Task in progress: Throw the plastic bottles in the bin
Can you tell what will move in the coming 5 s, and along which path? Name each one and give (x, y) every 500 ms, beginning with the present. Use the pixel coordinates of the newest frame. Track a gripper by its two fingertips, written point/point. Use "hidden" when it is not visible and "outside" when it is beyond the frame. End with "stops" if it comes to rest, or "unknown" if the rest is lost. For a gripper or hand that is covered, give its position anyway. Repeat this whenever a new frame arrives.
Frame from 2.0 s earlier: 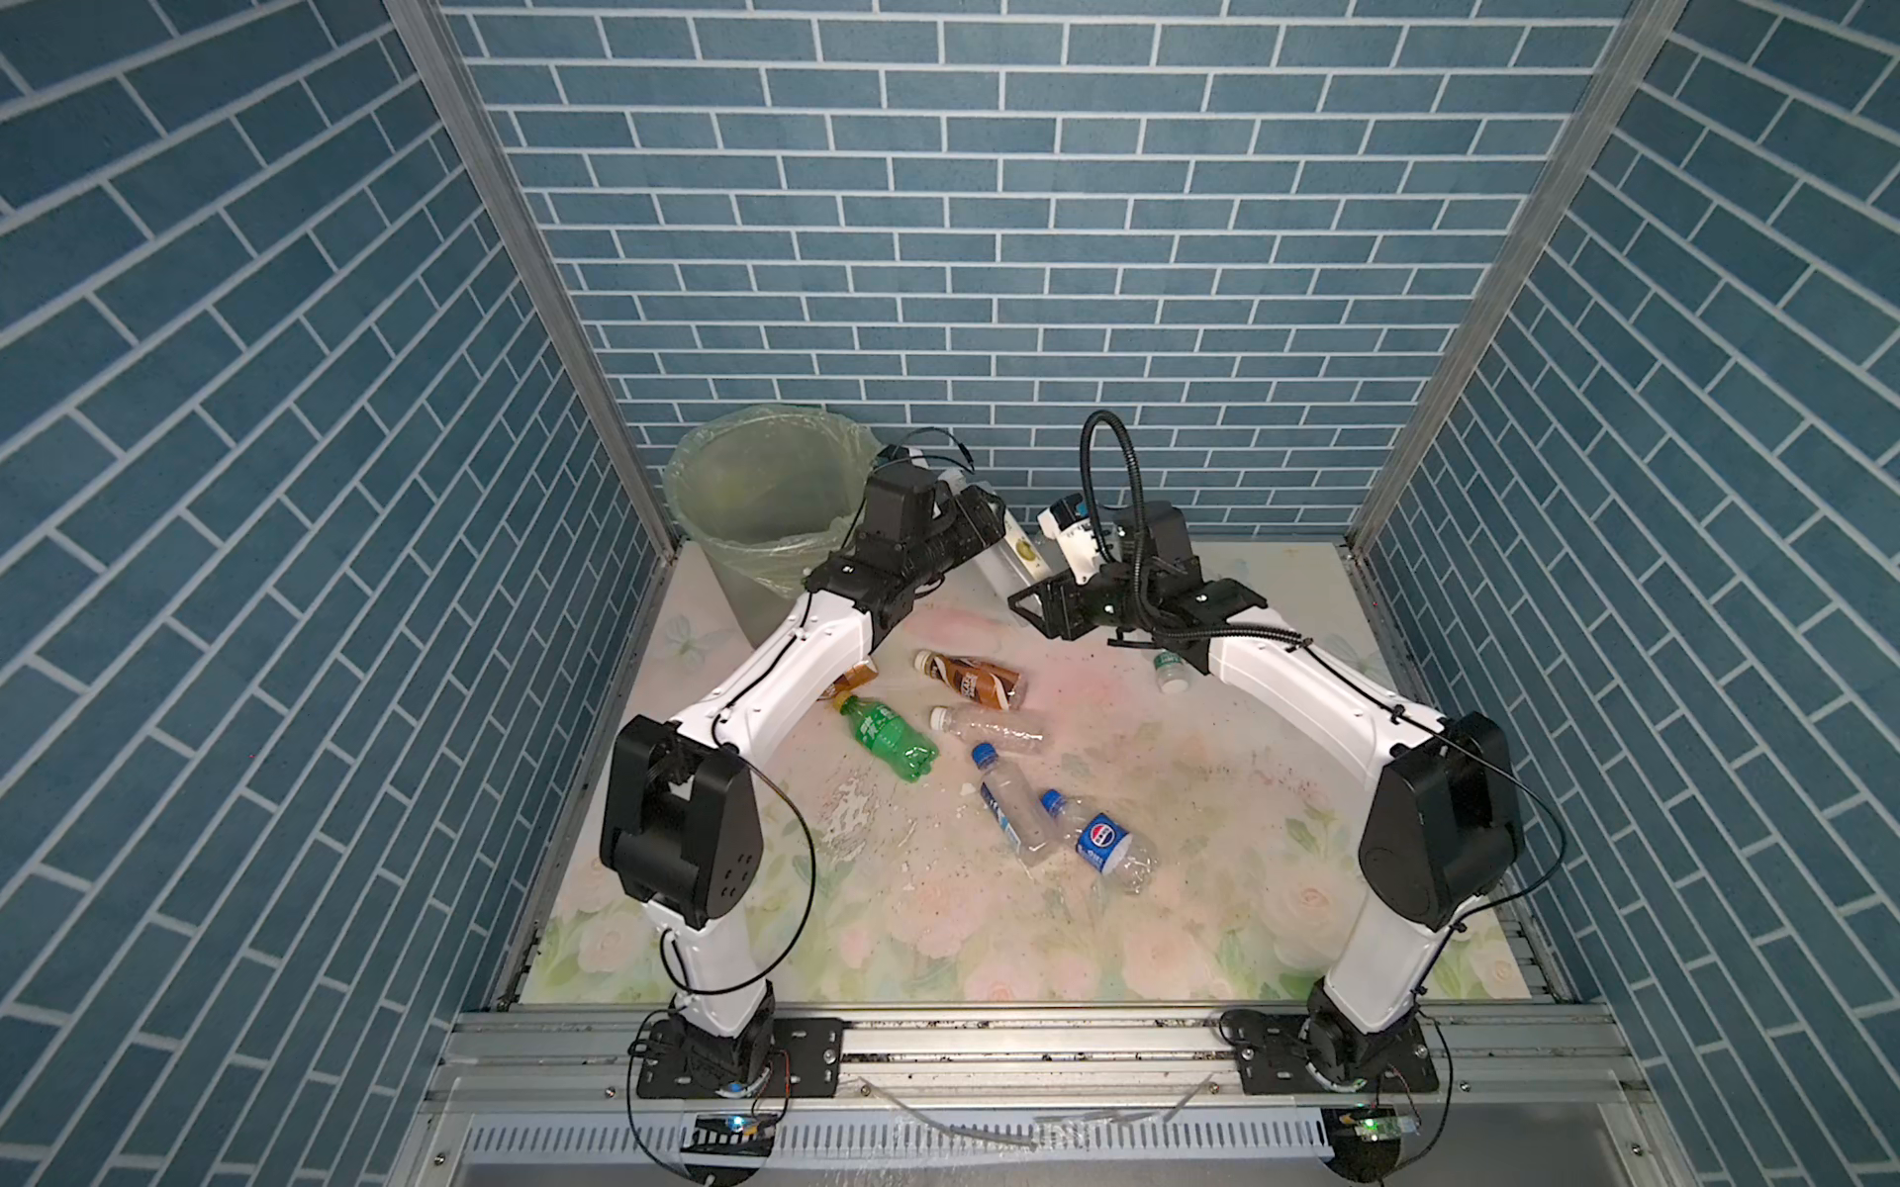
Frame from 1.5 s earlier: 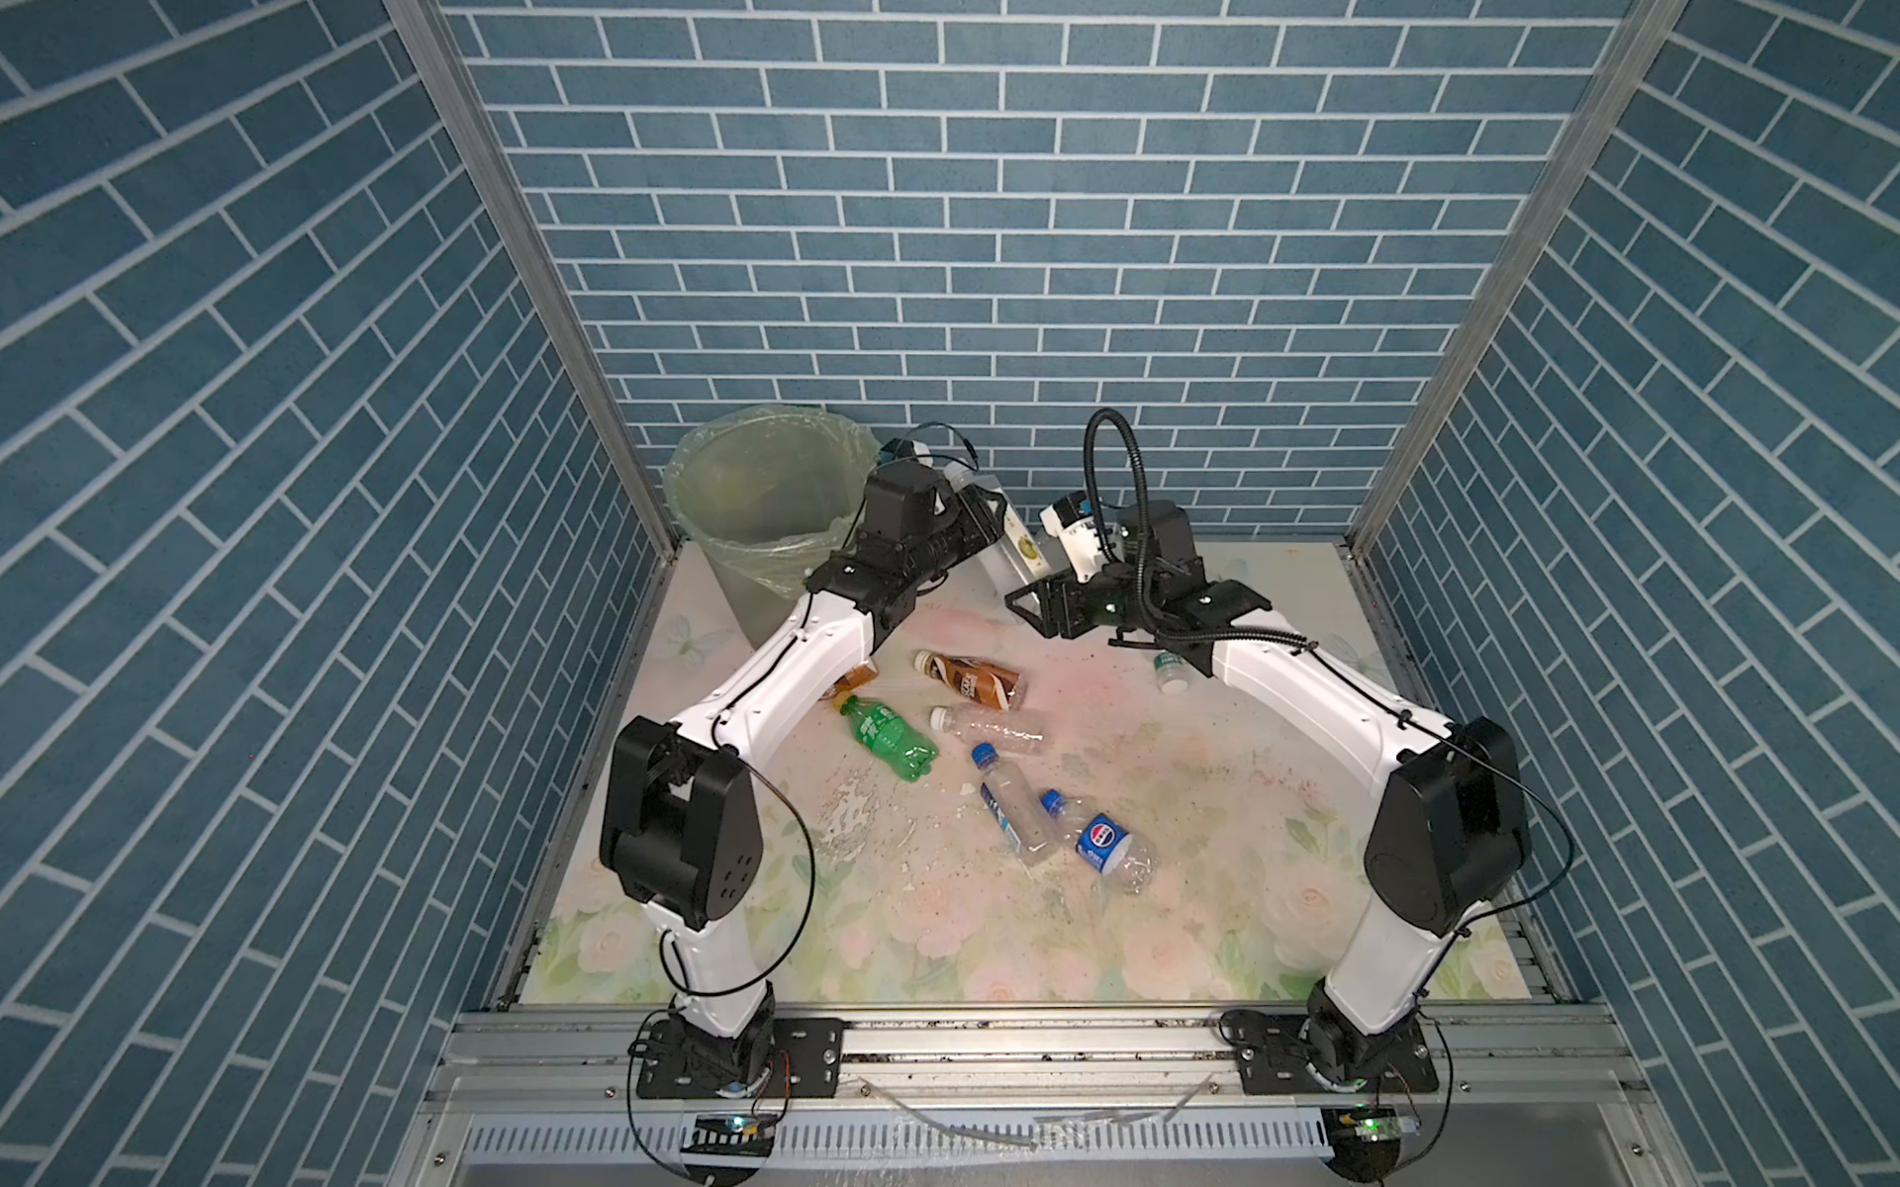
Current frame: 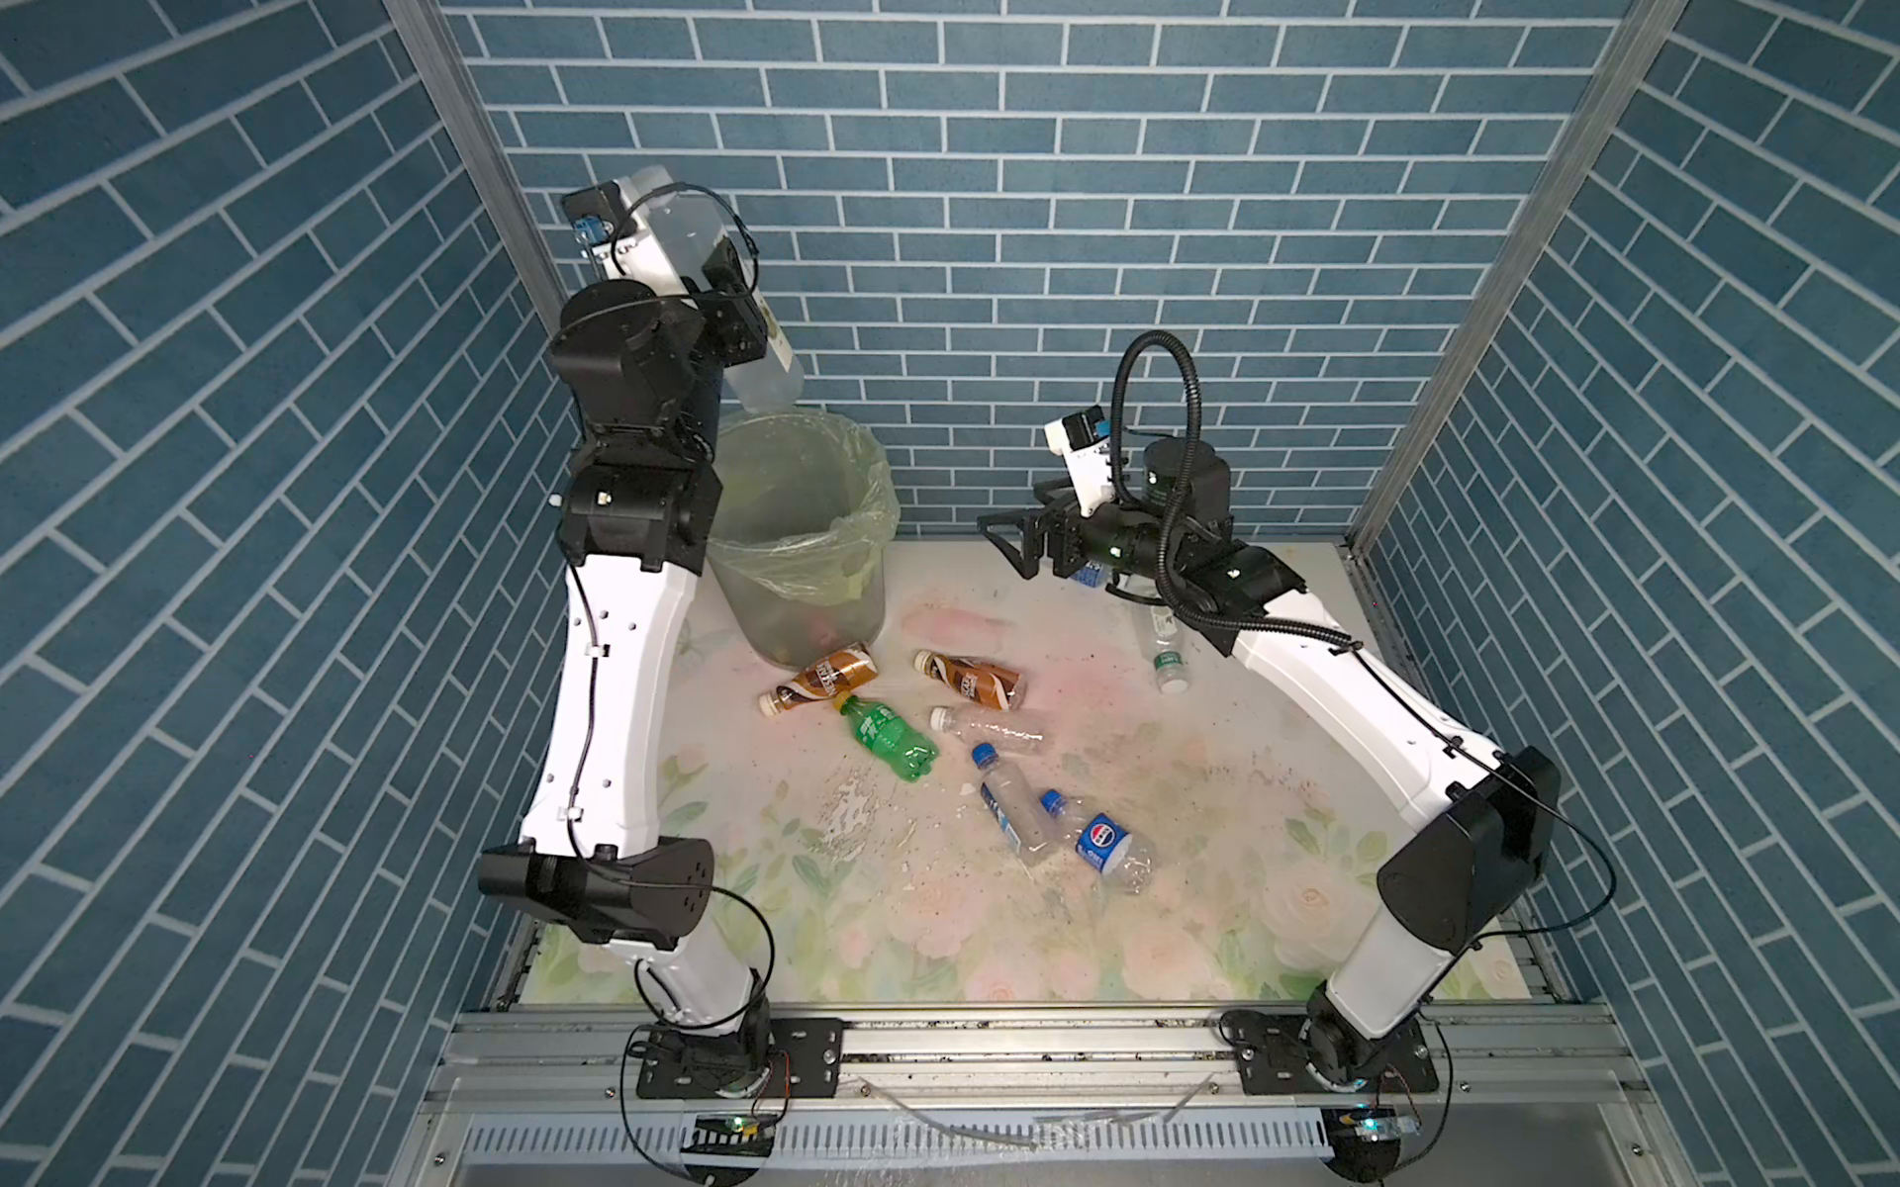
brown drink bottle: (971, 680) (971, 680) (971, 680) (971, 680) (971, 680) (971, 680) (971, 676) (971, 668) (976, 641) (988, 611) (1001, 604)
robot's left gripper: (673, 266)/(732, 250) (730, 408)/(806, 381) (795, 433)/(867, 402) (890, 546)/(950, 515) (885, 600)/(944, 568) (889, 619)/(947, 585) (890, 622)/(948, 587) (891, 624)/(949, 589) (900, 629)/(954, 592) (918, 604)/(968, 564) (943, 571)/(981, 539)
robot's right gripper: (979, 522)/(1032, 492) (979, 529)/(1031, 499) (979, 552)/(1030, 523) (986, 619)/(1035, 596) (983, 671)/(1026, 657) (984, 693)/(1025, 681) (980, 697)/(1016, 685) (981, 698)/(1008, 688) (984, 664)/(1011, 653) (997, 635)/(1026, 623) (1011, 638)/(1040, 624)

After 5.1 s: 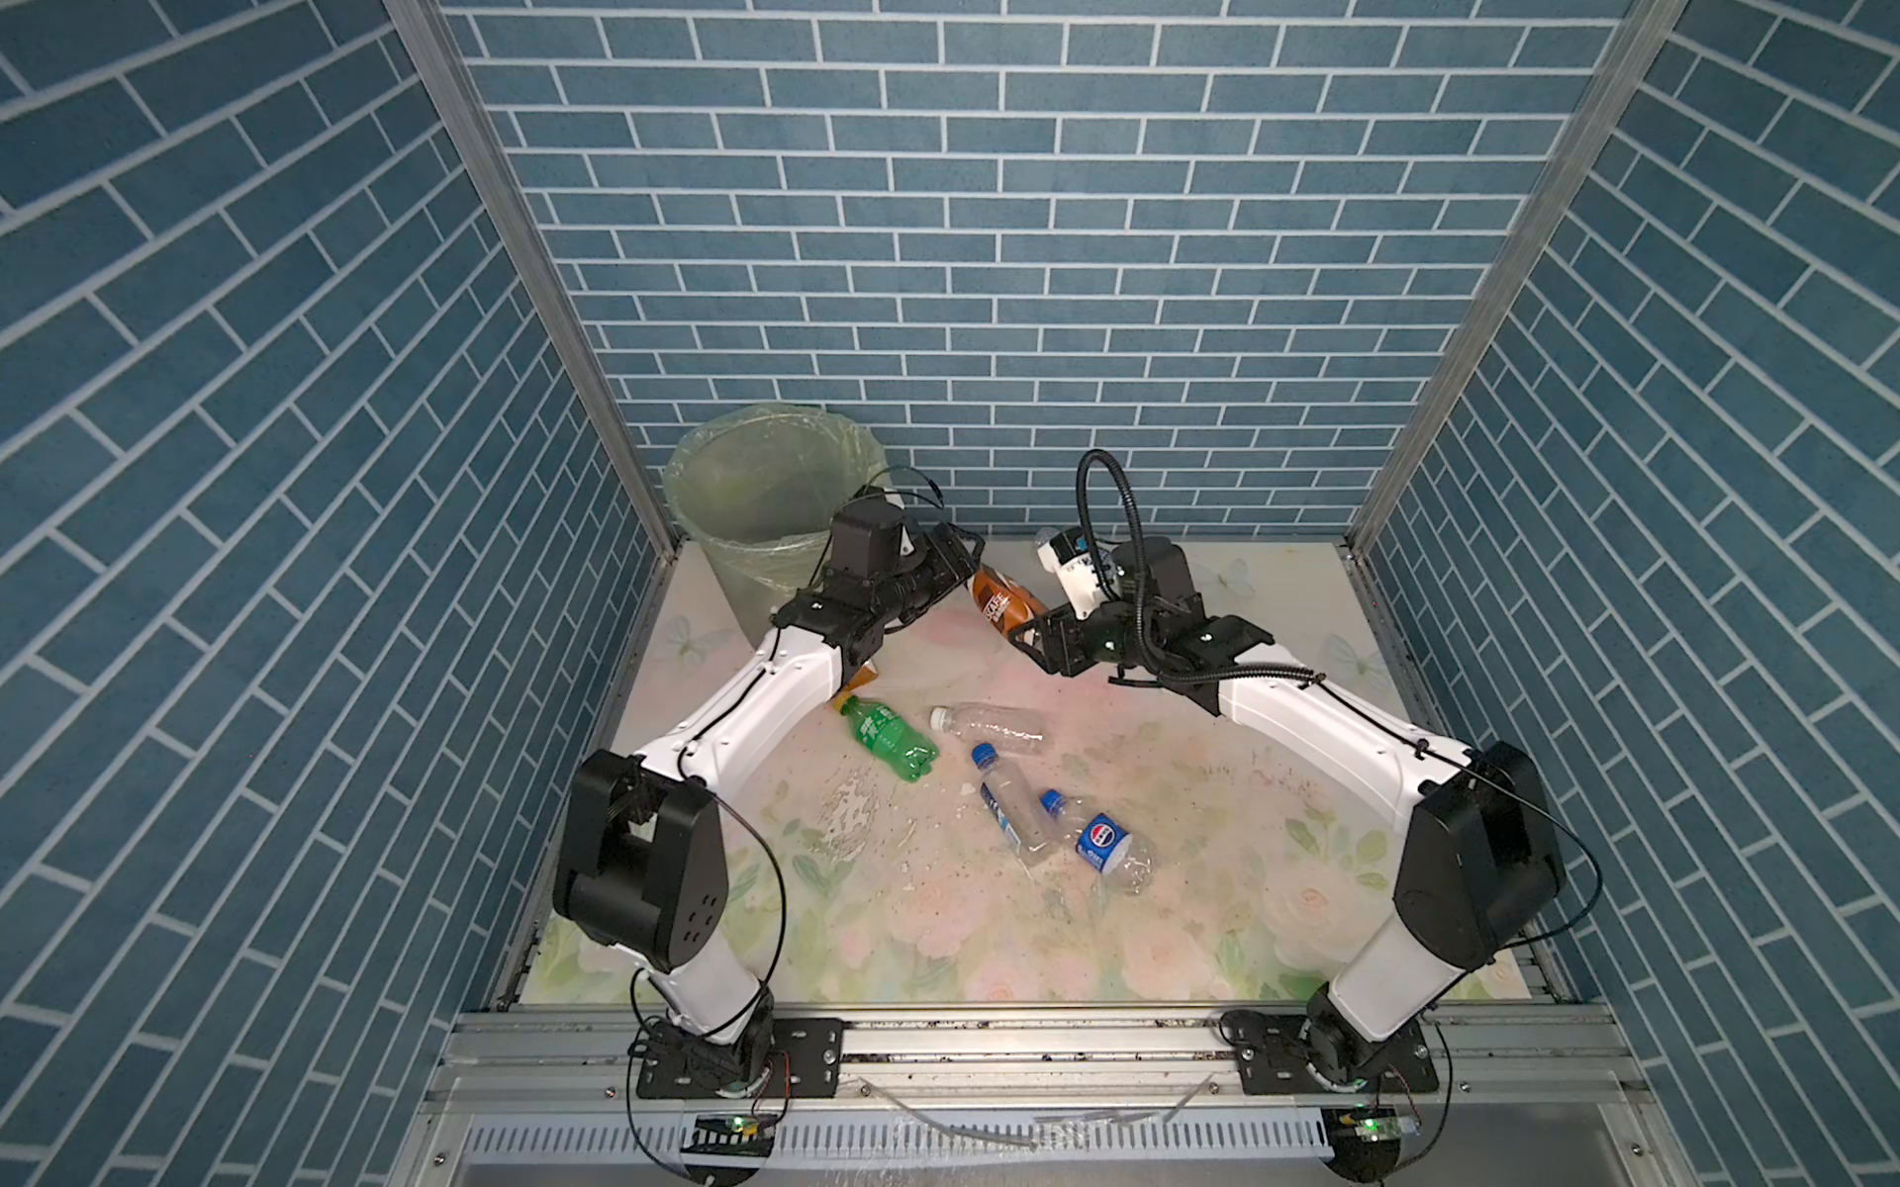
brown drink bottle: (1003, 602) (1005, 600) (1006, 597) (1006, 596) (1003, 599) (987, 590) (913, 506) (793, 391) (751, 408) (766, 503) (769, 522)
robot's left gripper: (947, 569)/(982, 540) (961, 562)/(980, 547) (962, 560)/(981, 544) (962, 564)/(986, 545) (967, 558)/(984, 543) (957, 561)/(977, 549) (893, 466)/(919, 457) (707, 302)/(744, 293) (697, 392)/(771, 370) (754, 400)/(835, 377) (875, 514)/(946, 496)
robot's right gripper: (1010, 636)/(1039, 622) (1008, 631)/(1037, 618) (1008, 630)/(1037, 617) (1007, 629)/(1036, 617) (1007, 629)/(1036, 617) (997, 620)/(1048, 598) (974, 580)/(1029, 552) (965, 570)/(1020, 541) (963, 574)/(1018, 545) (963, 580)/(1018, 552) (1044, 583)/(1107, 567)

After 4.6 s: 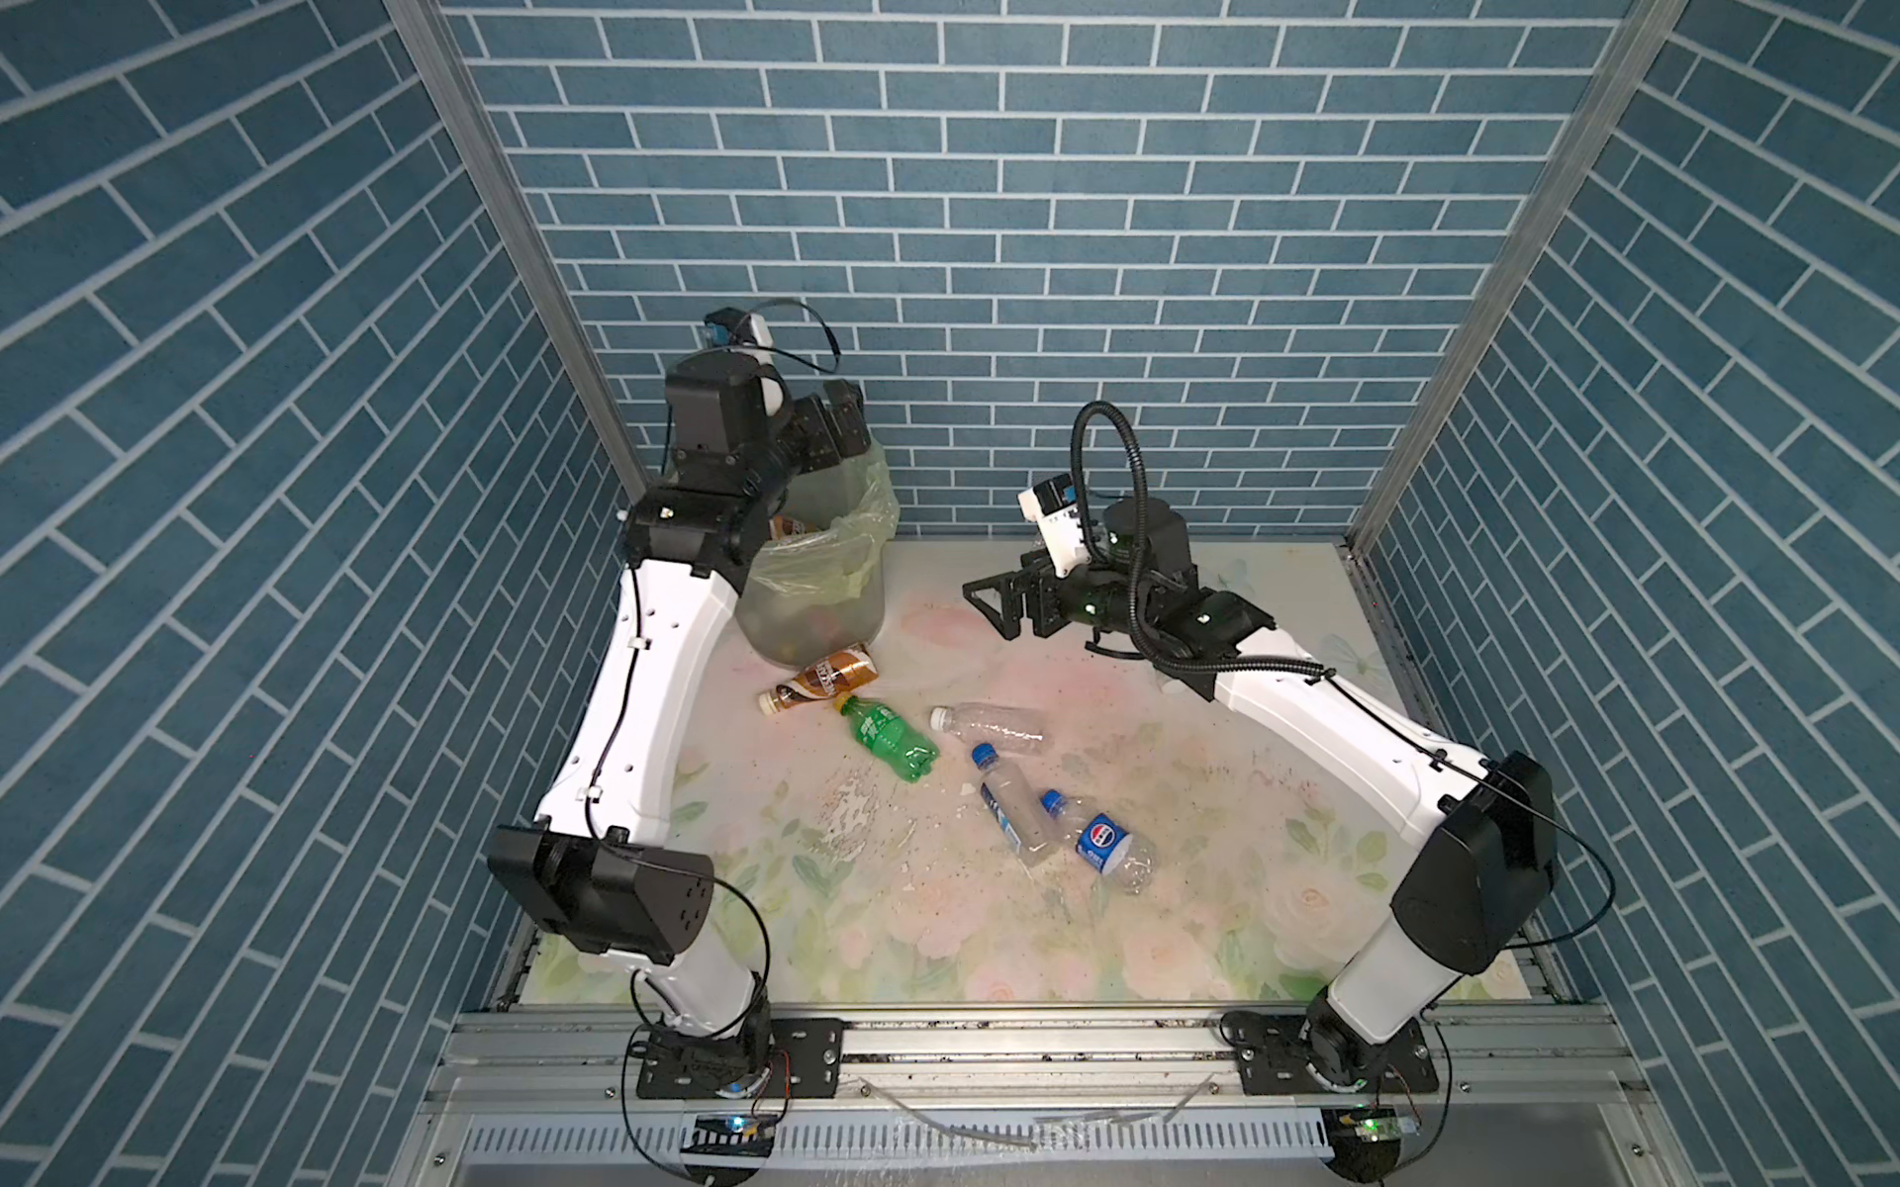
clear bottle with green label: (1167, 641) (1167, 641) (1167, 641) (1167, 641) (1168, 639) (1167, 635) (1162, 630) (1118, 642) (1085, 651) stops
robot's left gripper: (778, 416)/(857, 394) (905, 529)/(975, 515) (993, 619)/(1060, 611) (1011, 651)/(1075, 639) (1013, 668)/(1076, 653) (1021, 666)/(1082, 649) (1049, 646)/(1106, 623) (1061, 632)/(1116, 612) (1049, 619)/(1094, 599) stops
robot's right gripper: (967, 588)/(1022, 561) (1076, 576)/(1143, 567) (1143, 641)/(1210, 647) (1153, 671)/(1208, 681) (1154, 678)/(1186, 684) (1157, 675)/(1182, 680) (1154, 673)/(1179, 677) (1098, 696)/(1122, 697) (1069, 698)/(1092, 698) stops

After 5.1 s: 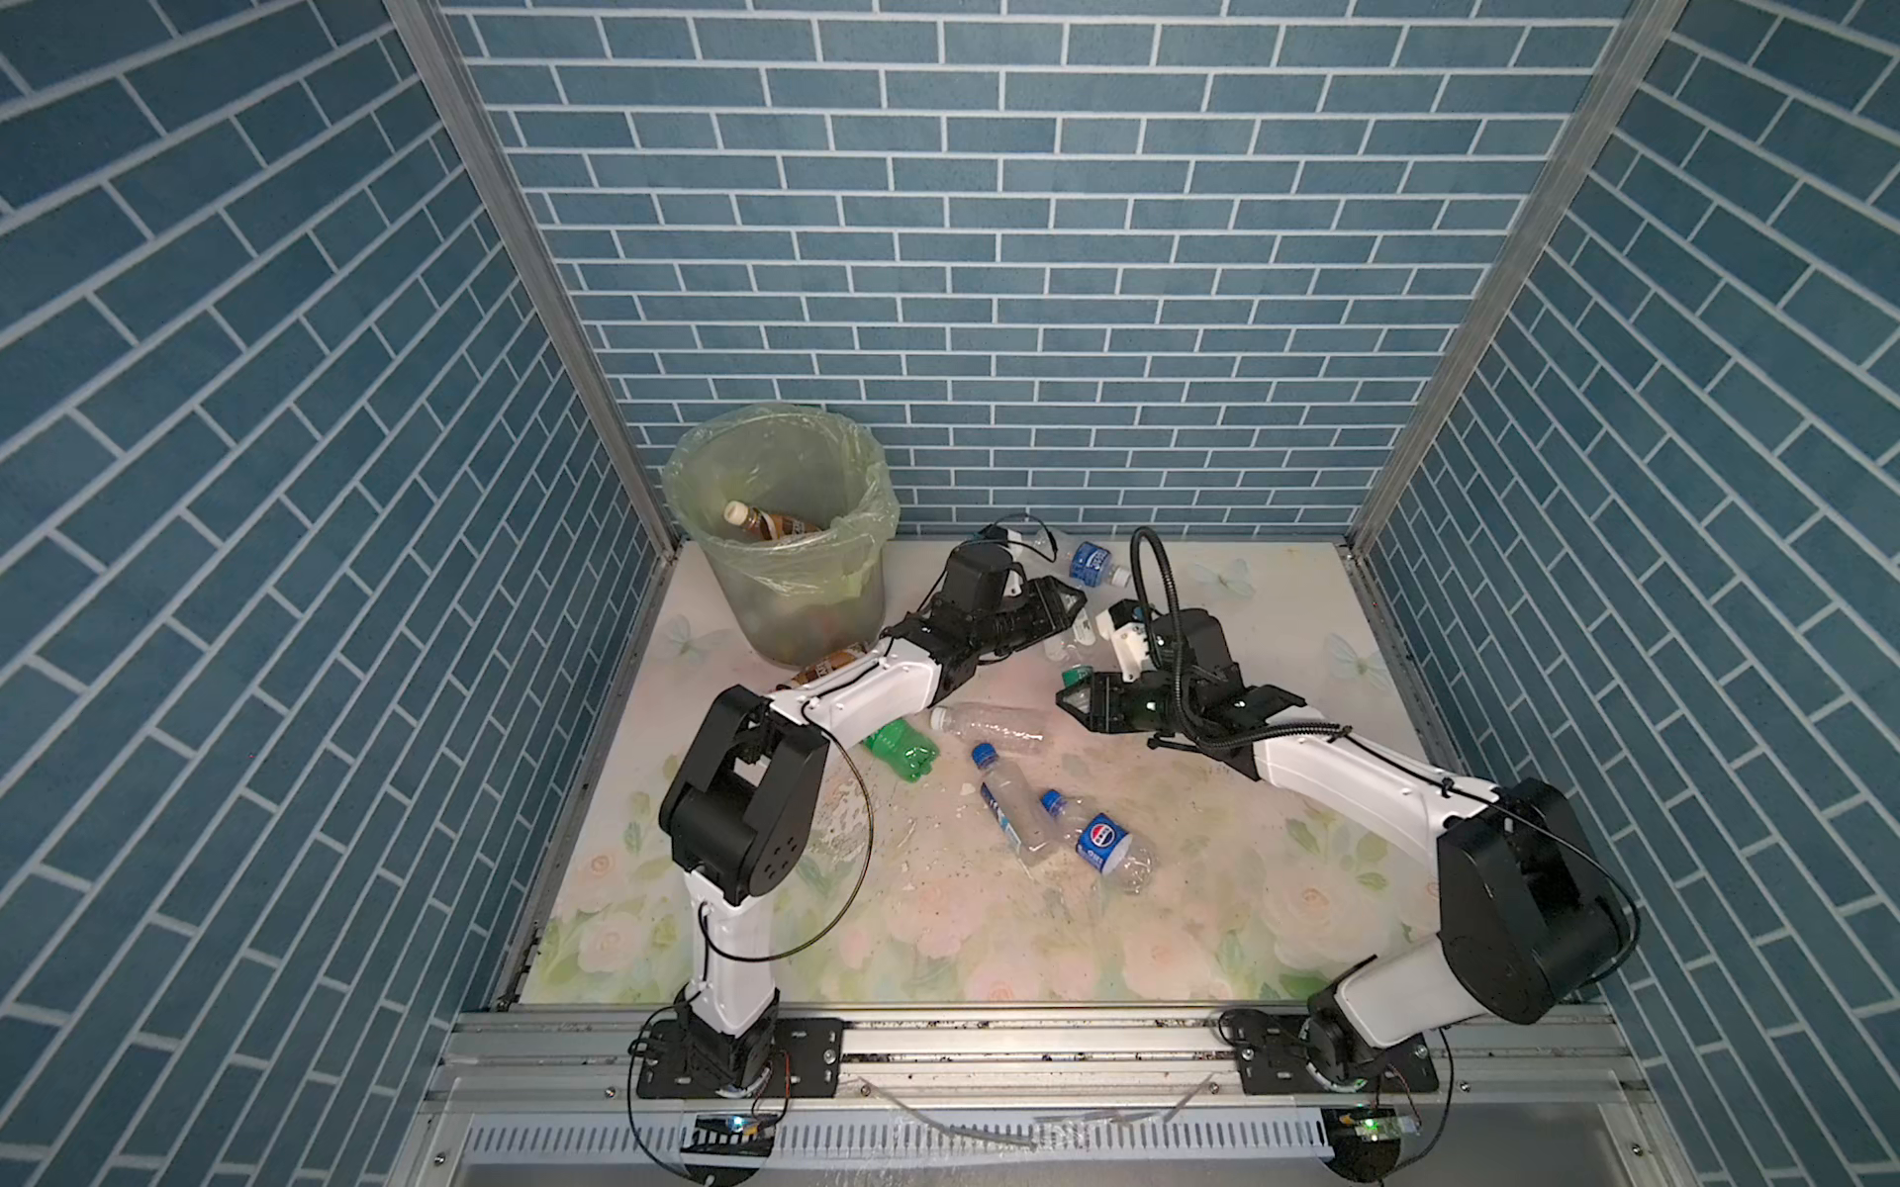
clear bottle with green label: (1072, 653) (1030, 647) (949, 515) (861, 395) (773, 370) (802, 499) hidden (807, 522) stops
robot's left gripper: (1054, 610)/(1082, 597) (1011, 597)/(1043, 586) (945, 484)/(982, 475) (805, 297)/(854, 289) (699, 315)/(757, 299) (749, 390)/(827, 367) (918, 455)/(989, 443) (1005, 540)/(1066, 524) (1013, 577)/(1068, 557) (1004, 581)/(1057, 558) (997, 580)/(1049, 556)
robot's right gripper: (1061, 697)/(1083, 697) (1061, 685)/(1106, 681) (1050, 585)/(1107, 573) (1044, 488)/(1100, 464) (1036, 499)/(1092, 477) (1037, 516)/(1094, 497) (1088, 518)/(1150, 512) (1120, 564)/(1173, 574) (1109, 552)/(1152, 566) (1093, 548)/(1129, 565) (1074, 541)/(1107, 558)

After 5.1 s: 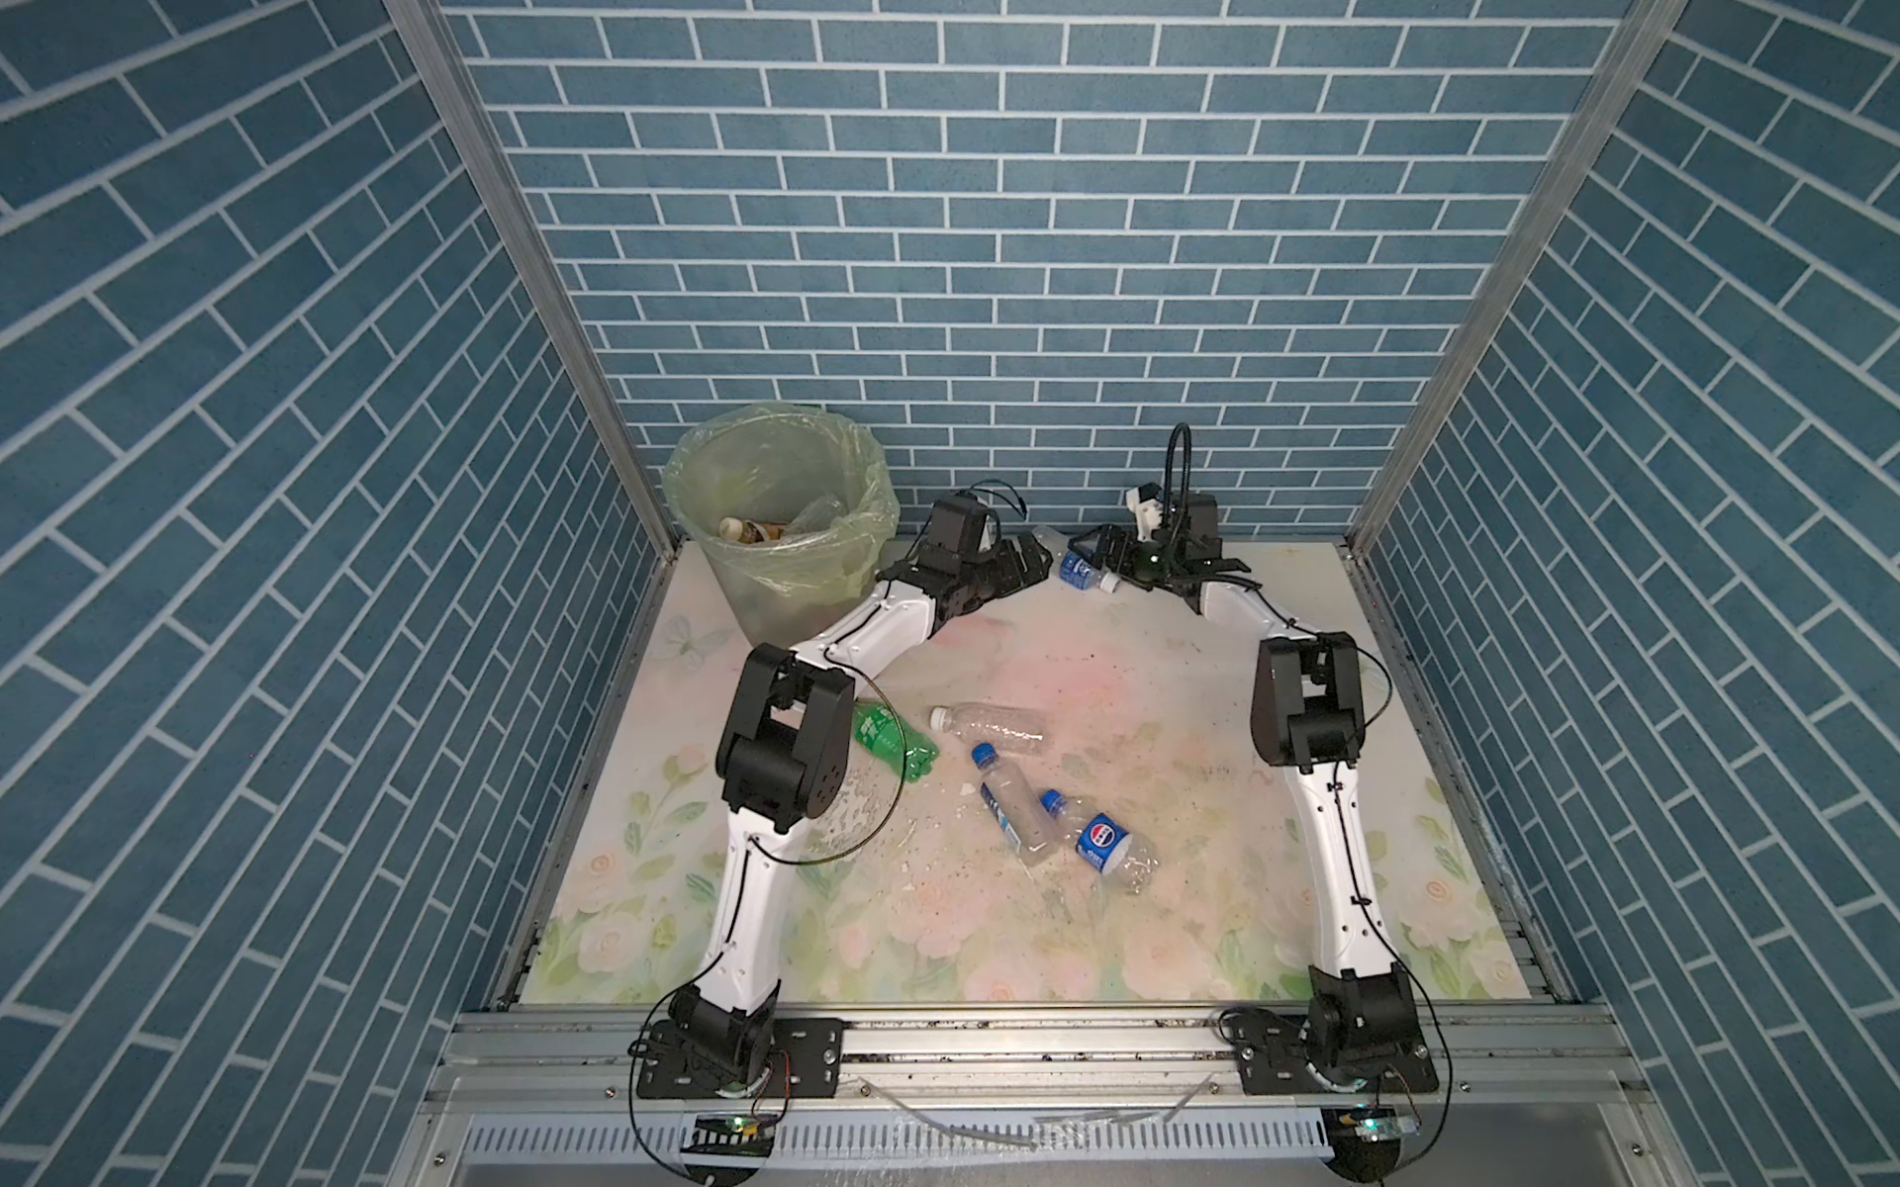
blue-label bottle with white cap: (1072, 564) (1058, 578) (1045, 588) (1043, 602) (1049, 622) (1081, 657) (1078, 666) (1066, 674) (1064, 671) (1057, 672) (1046, 673)
robot's left gripper: (997, 580)/(1049, 556) (989, 577)/(1041, 553) (981, 574)/(1032, 549) (979, 573)/(1030, 547) (968, 586)/(1018, 555) (994, 632)/(1044, 600) (1012, 630)/(1062, 598) (1023, 632)/(1063, 606) stops
robot's right gripper: (1067, 543)/(1100, 559) (1050, 561)/(1086, 575) (1024, 568)/(1060, 575) (1016, 587)/(1045, 590) (1029, 618)/(1056, 622) (1057, 646)/(1086, 649) (1053, 655)/(1082, 656) (1042, 661)/(1072, 662) stops

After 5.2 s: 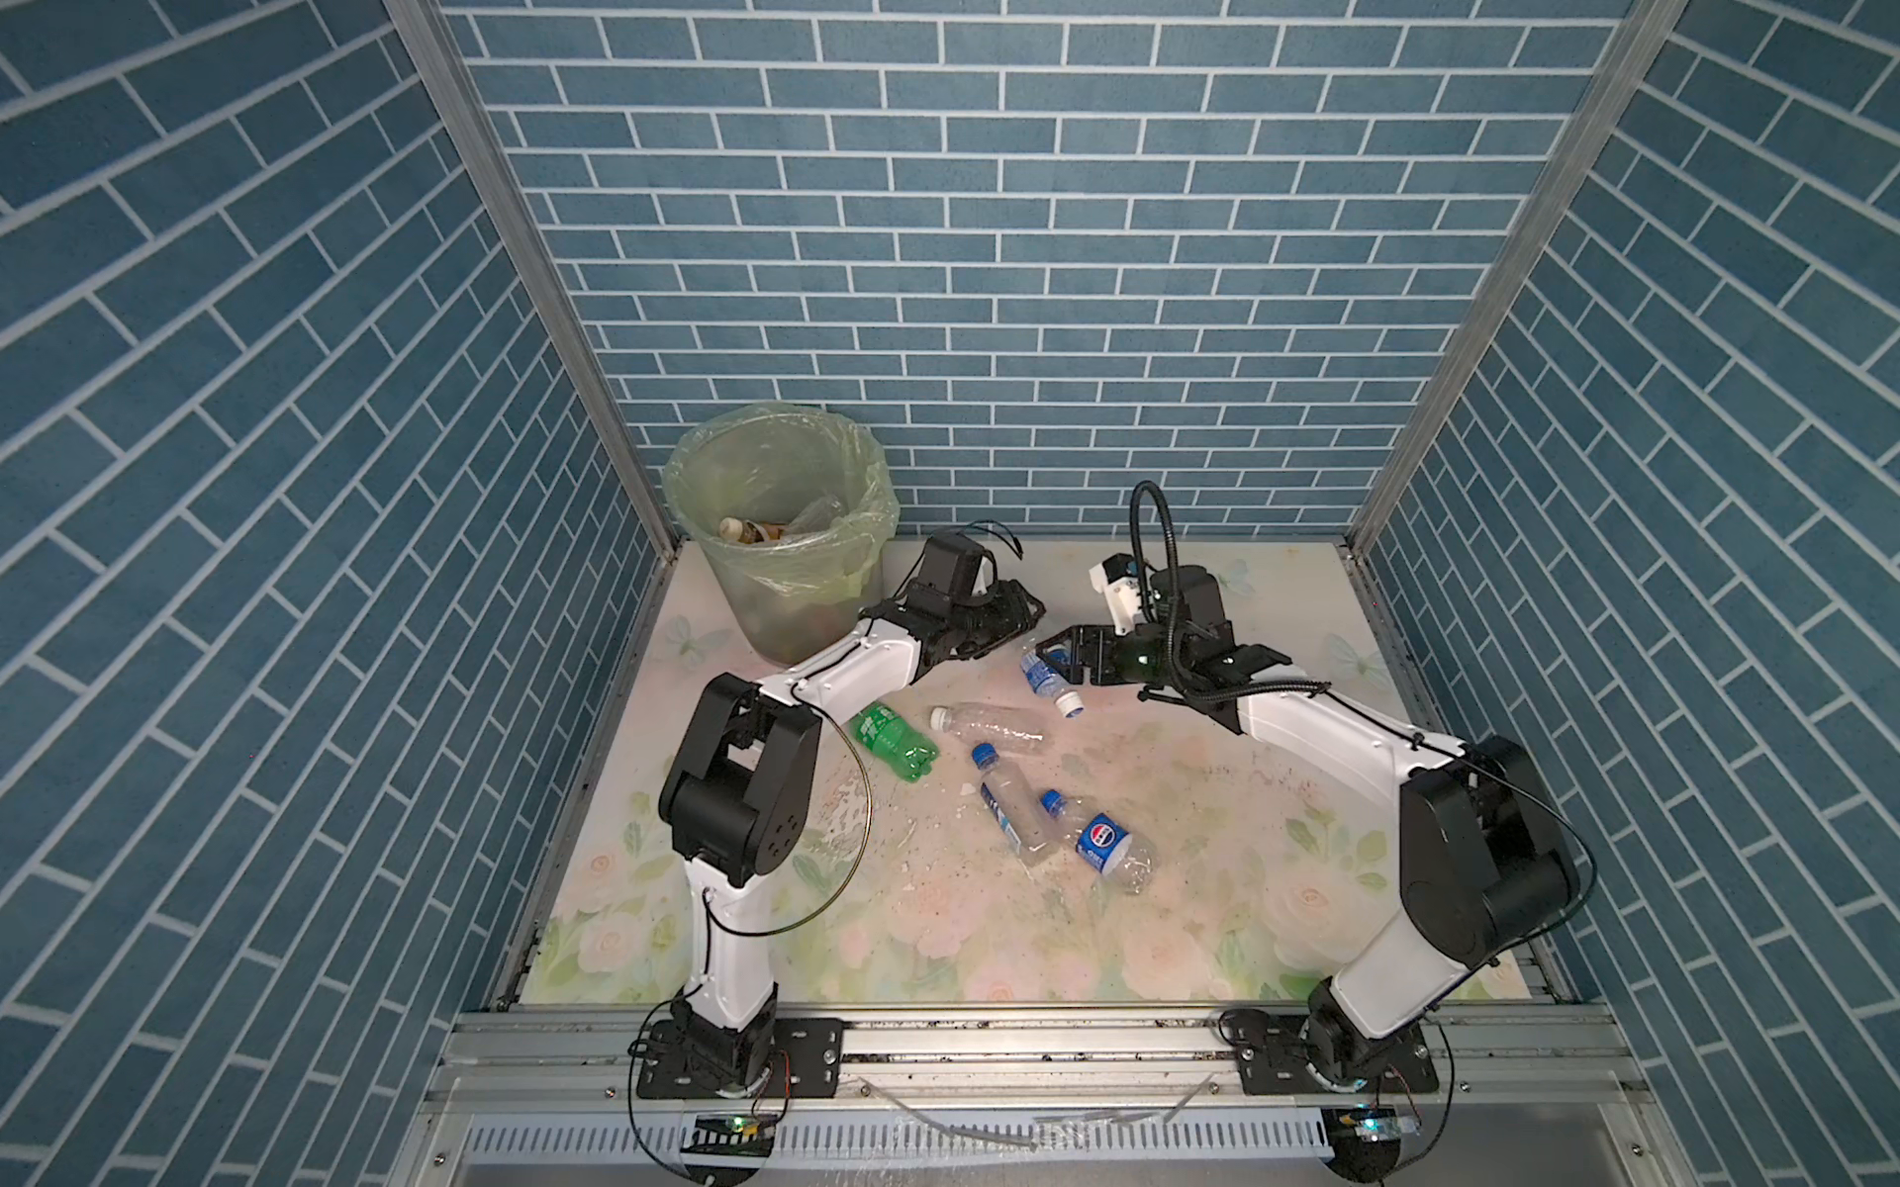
blue-label bottle with white cap: (1042, 674) (994, 559) (925, 445) (804, 341) hidden (778, 516) stops
Pepsi bottle with blue cap: (1101, 840) (1101, 840) (1101, 840) (1101, 840) (1101, 840) (1101, 840) (1101, 840) (1101, 840) (1105, 837) (1110, 825) (1119, 789)
robot's left gripper: (1011, 625)/(1041, 607) (979, 510)/(1017, 501) (887, 355)/(940, 361) (719, 247)/(783, 250) (741, 406)/(829, 409) (847, 436)/(933, 440) (915, 581)/(988, 578) (933, 654)/(999, 640) stops
robot's right gripper: (1038, 650)/(1078, 649) (1048, 637)/(1100, 625) (1032, 547)/(1084, 520) (1027, 538)/(1078, 508) (1023, 544)/(1074, 516) (1027, 573)/(1080, 551) (1062, 690)/(1116, 671) (1076, 805)/(1125, 784) (1075, 838)/(1121, 815) (1087, 846)/(1129, 827) (1100, 779)/(1132, 772)

